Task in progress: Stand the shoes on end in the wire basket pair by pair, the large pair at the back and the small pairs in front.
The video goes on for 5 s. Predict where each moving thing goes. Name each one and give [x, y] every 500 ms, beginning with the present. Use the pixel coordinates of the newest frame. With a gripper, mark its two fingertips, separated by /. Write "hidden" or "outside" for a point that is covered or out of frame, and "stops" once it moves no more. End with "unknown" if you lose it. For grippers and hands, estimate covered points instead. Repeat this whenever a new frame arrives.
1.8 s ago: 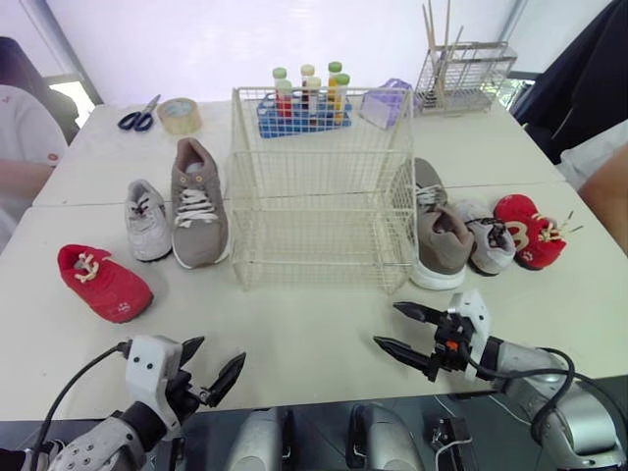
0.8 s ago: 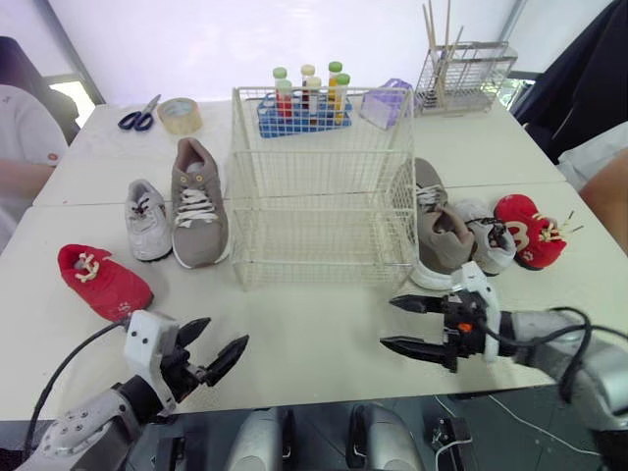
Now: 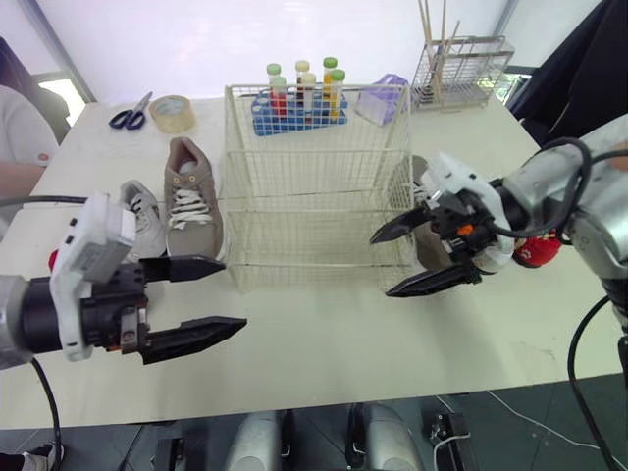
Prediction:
white wire basket: [318, 187] [314, 189] [309, 188] [304, 183] [310, 183] [316, 183] [318, 182] [317, 182] [310, 180] [302, 178] [294, 177]
large gray sneaker: [430, 223] [428, 222] [426, 222] [426, 222] [430, 223] [435, 224] [437, 224] [437, 224] [462, 145] [483, 82] hidden
large gray sneaker: [194, 206] [192, 207] [189, 207] [190, 208] [196, 206] [202, 205] [205, 204] [203, 204] [196, 206] [188, 207] [178, 209]
small white shoe: [480, 235] [477, 233] [475, 232] [474, 232] [478, 234] [482, 236] [484, 237] [484, 236] [479, 230] [473, 224] [467, 221]
small white shoe: [142, 223] [140, 223] [138, 224] [138, 224] [144, 223] [151, 221] [154, 220] [152, 220] [145, 222] [136, 225] [126, 227]
left gripper: [226, 266]/[247, 321] [219, 285]/[239, 338] [213, 299]/[231, 350] [218, 296]/[238, 346] [258, 303]/[280, 353] [297, 310]/[322, 360] [317, 313]/[344, 361] [308, 309]/[336, 354] [302, 311]/[327, 354] [289, 306]/[313, 347] [236, 284]/[260, 316]
right gripper: [370, 241]/[386, 293] [360, 252]/[365, 281] [351, 258]/[349, 269] [359, 249]/[355, 258] [411, 254]/[392, 264] [464, 259]/[430, 270] [489, 258]/[445, 267] [471, 249]/[425, 251] [499, 170]/[469, 175] [522, 106]/[503, 114] outside

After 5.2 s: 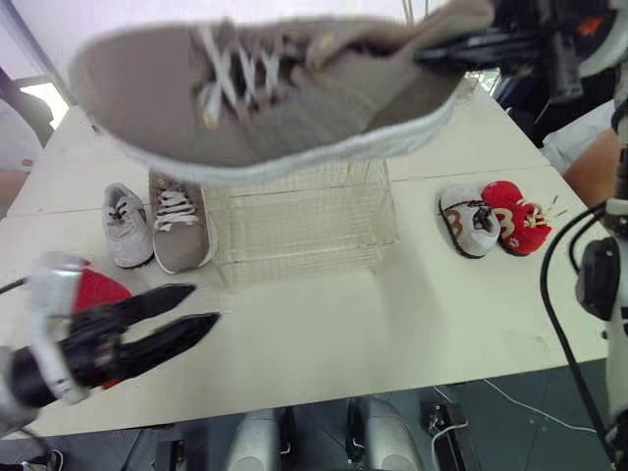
white wire basket: [295, 176] [300, 173] [279, 172] [284, 171] [290, 170] [295, 171] [300, 172] [304, 174] [301, 173] stops
large gray sneaker: [275, 96] [234, 218] [261, 263] [269, 265] [277, 267] [285, 212] [292, 143] [299, 74] [331, 45] [363, 16] [358, 31]
large gray sneaker: [180, 208] [182, 204] [163, 207] [168, 205] [173, 203] [177, 202] [181, 201] [185, 200] [181, 200] stops
small white shoe: [128, 226] [129, 222] [109, 228] [114, 225] [120, 222] [124, 221] [127, 219] [130, 218] [127, 219] stops
left gripper: [195, 287]/[220, 315] [24, 192]/[34, 218] [174, 219]/[152, 244] [185, 239]/[181, 269] [197, 259]/[210, 294] [215, 227]/[231, 254] [234, 182]/[250, 197] [253, 137]/[269, 140] [241, 159]/[260, 178] [229, 182]/[252, 215] [215, 201]/[240, 237]
right gripper: [417, 34]/[412, 57] [357, 118]/[363, 148] [369, 158]/[383, 184] [368, 160]/[383, 185] [367, 162]/[384, 187] [368, 135]/[382, 146] [370, 99]/[380, 93] [371, 64]/[379, 41] [386, 37]/[393, 24] [402, 11]/[407, 7] [393, 4]/[390, 15]

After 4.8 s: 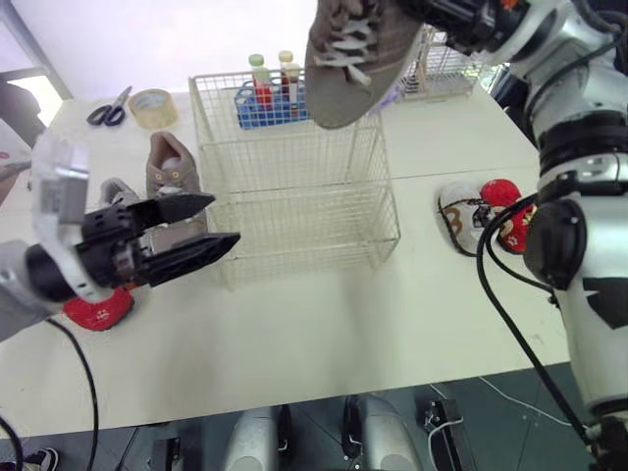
white wire basket: [296, 173] [297, 174] [299, 175] [298, 175] [296, 175] [307, 175] [305, 174] [306, 174] stops
large gray sneaker: [369, 12] [342, 61] [324, 100] [339, 101] [340, 102] [353, 104] [350, 103] [352, 103] [359, 104] stops
large gray sneaker: [177, 201] [176, 201] [176, 201] [175, 202] [174, 204] [183, 193] [170, 165] [170, 88] [212, 12] [261, 25] [260, 26]
small white shoe: [123, 221] [122, 221] [122, 221] [122, 222] [121, 224] [132, 219] [128, 220] [130, 219] [137, 216] stops
left gripper: [216, 198]/[240, 235] [213, 205]/[239, 240] [210, 208]/[237, 241] [179, 191]/[209, 216] [75, 148]/[107, 151] [147, 160]/[153, 163] [145, 144]/[150, 148] [143, 133]/[148, 138] outside [220, 0]/[239, 0] [216, 0]/[235, 0]
right gripper: [395, 0]/[398, 0] [389, 11]/[378, 37] [388, 16]/[364, 64] [405, 2]/[377, 52] outside [319, 146]/[363, 236] [334, 123]/[360, 212] [370, 104]/[380, 187] [414, 111]/[414, 182] [417, 131]/[413, 196] [414, 128]/[409, 192]

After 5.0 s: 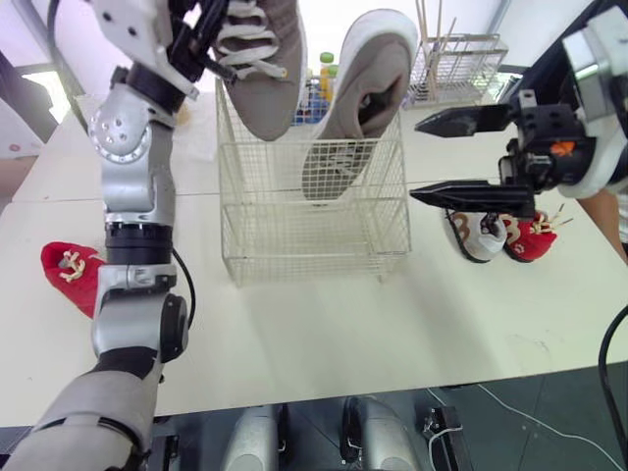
white wire basket: [311, 176] [310, 174] [310, 174] [311, 174] [309, 177] [305, 180] [305, 180] [300, 178] [300, 178] [294, 176] [292, 175]
large gray sneaker: [359, 106] [359, 106] [358, 106] [360, 106] [357, 109] [349, 111] [349, 112] [344, 107] [345, 107] [341, 105] [339, 103]
large gray sneaker: [260, 26] [263, 59] [266, 89] [272, 103] [274, 105] [268, 109] [268, 110] [259, 108] [259, 105] [252, 104] [251, 103]
small white shoe: [475, 225] [475, 225] [475, 225] [476, 226] [474, 226] [471, 225] [471, 224] [514, 127] [474, 21] [332, 201] [339, 231]
small white shoe: [138, 217] [138, 217] [138, 217] [140, 216] [141, 219] [140, 223] [141, 224] [136, 226] [134, 226] [128, 228] [124, 227]
left gripper: [216, 0]/[235, 0] [221, 38]/[251, 55] [206, 63]/[249, 87] [213, 130]/[256, 157] [290, 243]/[320, 287] [337, 302]/[363, 357] [323, 319]/[353, 370] [282, 281]/[310, 325] [237, 235]/[258, 269] [207, 192]/[201, 209] [257, 243]/[245, 263]
right gripper: [414, 128]/[409, 192] [409, 128]/[405, 193] [401, 132]/[398, 195] [433, 101]/[416, 151] [517, 120]/[474, 144] [540, 228]/[492, 231] [496, 241]/[455, 239] [542, 138]/[509, 151] [519, 26]/[505, 51] [389, 120]/[404, 200] [362, 156]/[400, 204]

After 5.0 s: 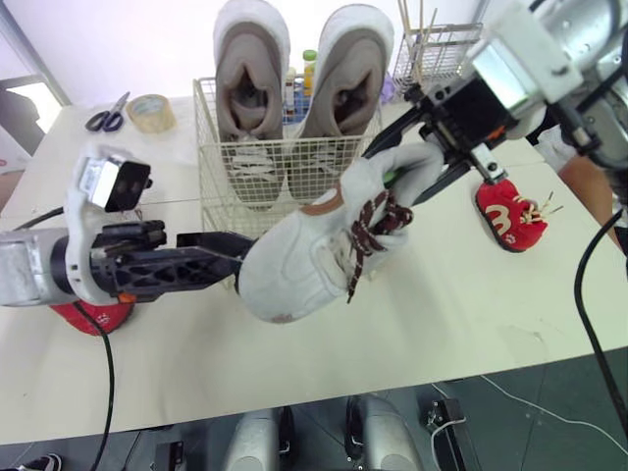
white wire basket: [292, 175] [293, 175] [296, 175] [298, 175] [303, 176] [306, 176] [306, 176] [300, 176] [295, 176] stops
large gray sneaker: [339, 103] [341, 103] [343, 104] [345, 105] [351, 106] [354, 106] [354, 106] [347, 105] [342, 102] stops
large gray sneaker: [251, 103] [252, 103] [255, 103] [259, 103] [265, 103] [268, 103] [268, 103] [260, 103] [254, 101] stops
small white shoe: [339, 231] [333, 217] [314, 156] [296, 95] [297, 71] [306, 76] [313, 83] [346, 87] [363, 120] [353, 146] [348, 160]
small white shoe: [124, 227] [125, 227] [127, 225] [130, 224] [133, 223] [135, 222] [135, 222] [129, 224] [124, 226] stops
left gripper: [257, 243]/[245, 263] [253, 245]/[254, 275] [254, 201]/[259, 217] [255, 157]/[265, 159] [270, 140]/[282, 137] [281, 144]/[293, 142] [283, 152]/[294, 150] [253, 184]/[264, 195] [209, 179]/[228, 211] [227, 198]/[252, 226] [243, 231]/[265, 253]
right gripper: [362, 156]/[400, 204] [366, 152]/[395, 204] [393, 113]/[408, 139] [421, 74]/[420, 75] [389, 74]/[388, 58] [363, 85]/[363, 55] [346, 83]/[350, 63] [362, 89]/[364, 89] [377, 123]/[375, 133] [369, 129]/[366, 159] [374, 135]/[371, 167]

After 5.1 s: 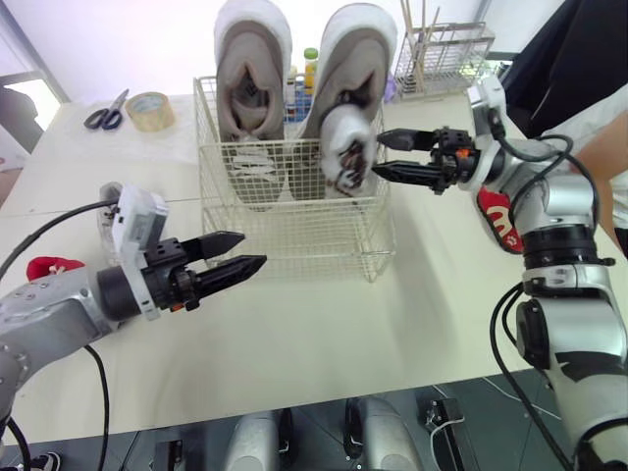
white wire basket: [294, 176] [296, 176] [301, 176] [300, 176] [300, 175] [308, 174] [312, 174] [308, 176] stops
large gray sneaker: [342, 103] [344, 103] [349, 104] [349, 104] [349, 104] [358, 104] [362, 105] [356, 108] stops
large gray sneaker: [253, 102] [254, 102] [260, 101] [261, 100] [261, 99] [270, 98] [276, 99] stops
small white shoe: [347, 163] [341, 179] [345, 179] [345, 179] [345, 178] [353, 177] [356, 178] [352, 180] stops
small white shoe: [124, 226] [125, 226] [130, 224] [128, 223] [124, 220] [118, 157] [166, 75] [251, 93] [256, 125] [261, 157] [266, 183]
left gripper: [245, 236]/[267, 258] [242, 237]/[264, 257] [94, 194]/[105, 204] [73, 194]/[77, 200] [110, 211]/[113, 216] [99, 150]/[104, 155] [136, 63]/[144, 68] [214, 82]/[227, 86] [220, 119]/[236, 129] [226, 157]/[246, 172] [234, 195]/[255, 208]
right gripper: [376, 137]/[372, 168] [390, 139]/[386, 168] [358, 166]/[382, 224] [345, 188]/[370, 256] [347, 196]/[359, 260] [361, 176]/[368, 236] [388, 140]/[390, 192] [401, 115]/[400, 163] [400, 117]/[398, 162] [398, 118]/[396, 162] [394, 118]/[391, 161]

